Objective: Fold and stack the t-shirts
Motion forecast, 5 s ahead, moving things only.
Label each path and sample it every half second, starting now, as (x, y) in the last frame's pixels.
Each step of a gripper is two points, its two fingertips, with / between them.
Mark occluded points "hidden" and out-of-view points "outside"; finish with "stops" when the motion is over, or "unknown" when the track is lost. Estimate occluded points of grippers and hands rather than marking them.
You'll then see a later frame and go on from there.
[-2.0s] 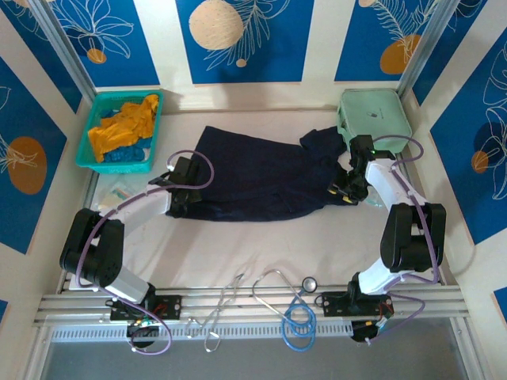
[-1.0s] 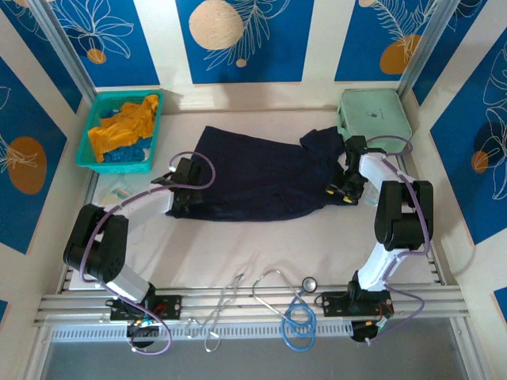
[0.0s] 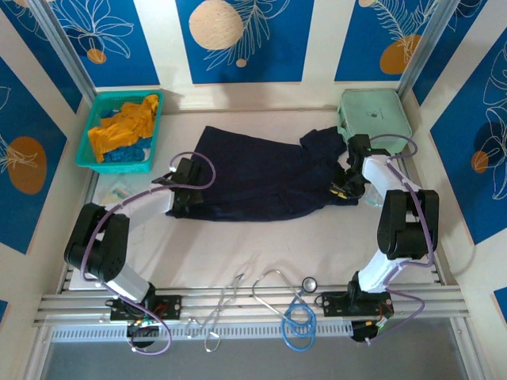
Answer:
navy blue t-shirt: (265, 176) (265, 176) (267, 178) (270, 181) (274, 188) (273, 194) (268, 200) (267, 200) (267, 200) (263, 198) (260, 197)
robot's left gripper: (187, 194)/(187, 194) (187, 195)/(188, 195) (187, 194)/(187, 194) (191, 184)/(191, 184) (188, 198)/(189, 198) (179, 232)/(180, 232) (166, 247)/(183, 241) (203, 162)/(211, 161) (214, 146)/(217, 145) (192, 151)/(194, 151) (174, 160)/(175, 160)
robot's right gripper: (337, 192)/(341, 194) (338, 196)/(338, 197) (342, 193)/(342, 193) (348, 213)/(348, 213) (337, 257)/(337, 257) (335, 255)/(335, 255) (318, 240)/(344, 249) (336, 177)/(338, 178) (338, 173)/(338, 173) stops

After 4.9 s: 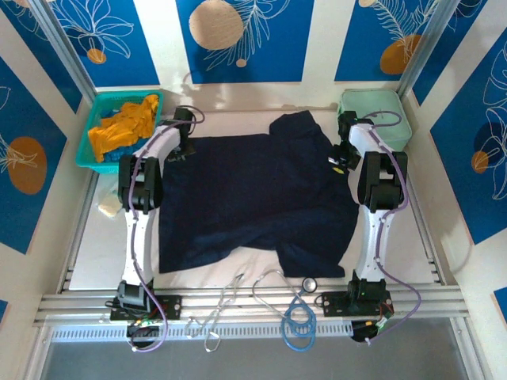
navy blue t-shirt: (260, 197) (260, 199) (260, 199) (259, 193) (257, 187) (257, 185) (257, 185) (257, 183) (257, 175) (256, 170) (256, 165)
robot's left gripper: (177, 159)/(178, 158) (178, 160)/(180, 159) (182, 154)/(192, 150) (199, 176)/(204, 175) (201, 156)/(205, 155) (194, 155)/(207, 153) (191, 198)/(193, 198) (185, 208)/(185, 208) (182, 190)/(183, 190) (182, 173)/(182, 173) (186, 138)/(187, 138)
robot's right gripper: (341, 171)/(341, 171) (347, 180)/(347, 180) (342, 169)/(342, 169) (323, 176)/(323, 176) (325, 152)/(325, 152) (325, 149)/(325, 149) (324, 213)/(324, 213) (319, 217)/(319, 217) (319, 192)/(319, 192) (320, 178)/(320, 178) (323, 132)/(323, 132)

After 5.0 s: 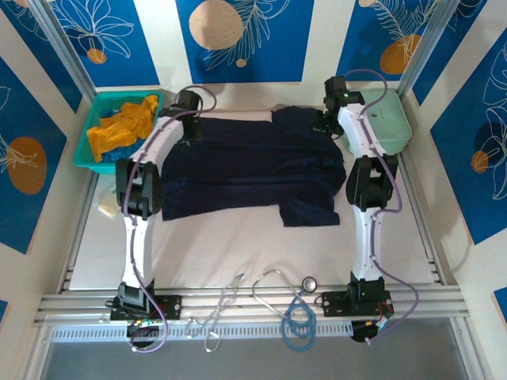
navy blue t-shirt: (256, 165) (257, 171) (259, 176) (263, 187) (265, 195) (266, 202) (266, 208) stops
robot's left gripper: (186, 138)/(187, 138) (188, 148)/(189, 148) (193, 162)/(194, 162) (198, 184)/(198, 184) (199, 194)/(200, 194) (196, 209)/(197, 208) (173, 170)/(180, 169) (172, 170)/(177, 170) (170, 169)/(179, 169) (169, 170)/(178, 170) (174, 171)/(179, 171)
robot's right gripper: (323, 132)/(323, 132) (321, 147)/(321, 147) (325, 158)/(325, 158) (336, 174)/(336, 174) (341, 181)/(341, 181) (342, 188)/(342, 188) (345, 165)/(345, 165) (338, 172)/(338, 172) (336, 176)/(337, 176) stops

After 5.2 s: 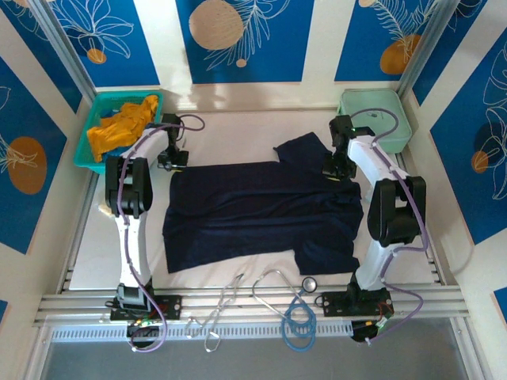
robot's left gripper: (178, 170)/(179, 170) (178, 162)/(179, 162) (180, 170)/(180, 170) (179, 168)/(179, 168) (178, 169)/(179, 169) (178, 169)/(179, 169) (178, 169)/(179, 169) (178, 169)/(179, 169) (178, 169)/(179, 169) (180, 159)/(180, 159) (155, 109)/(156, 109)
robot's right gripper: (334, 178)/(334, 178) (323, 150)/(334, 151) (328, 164)/(331, 164) (322, 175)/(322, 175) (307, 186)/(314, 187) (328, 157)/(338, 160) (329, 161)/(339, 163) (329, 163)/(339, 164) (333, 160)/(333, 160) (334, 153)/(334, 153) (361, 106)/(361, 106)

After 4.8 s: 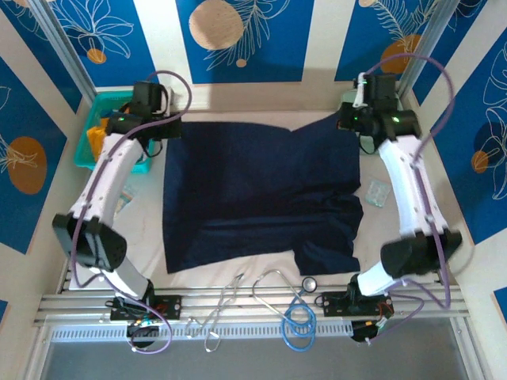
navy blue t-shirt: (263, 192) (264, 215) (265, 238) (261, 233) (255, 213) (252, 199) (252, 180) (253, 180) (253, 181) (253, 187) (253, 192)
robot's left gripper: (172, 126)/(173, 126) (120, 103)/(121, 103) (21, 140)/(22, 140) outside (61, 103)/(62, 103) (173, 115)/(173, 115) (189, 107)/(190, 107) (182, 113)/(183, 113) (176, 112)/(176, 112) (172, 118)/(173, 118) (169, 129)/(169, 129)
robot's right gripper: (348, 116)/(348, 116) (423, 99)/(423, 99) outside outside (450, 68)/(450, 68) (334, 74)/(334, 74) (312, 105)/(312, 105) (318, 102)/(318, 102) (327, 109)/(327, 109) (330, 126)/(330, 126) (329, 151)/(329, 151)

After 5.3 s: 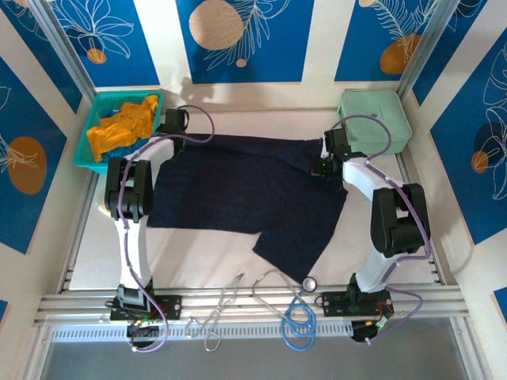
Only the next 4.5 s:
robot's left gripper: (166, 134)/(171, 136) (162, 122)/(186, 134) (158, 99)/(187, 110) (168, 134)/(198, 141) (172, 140)/(202, 147) (173, 140)/(203, 147) (170, 142)/(200, 149) (170, 148)/(200, 155) stops
robot's right gripper: (319, 168)/(319, 168) (304, 187)/(321, 189) (295, 147)/(307, 148) (289, 149)/(298, 150) (289, 151)/(296, 151) (292, 152)/(292, 152) (287, 155)/(287, 155) (277, 170)/(277, 170) (271, 170)/(271, 170) (264, 175)/(277, 178)

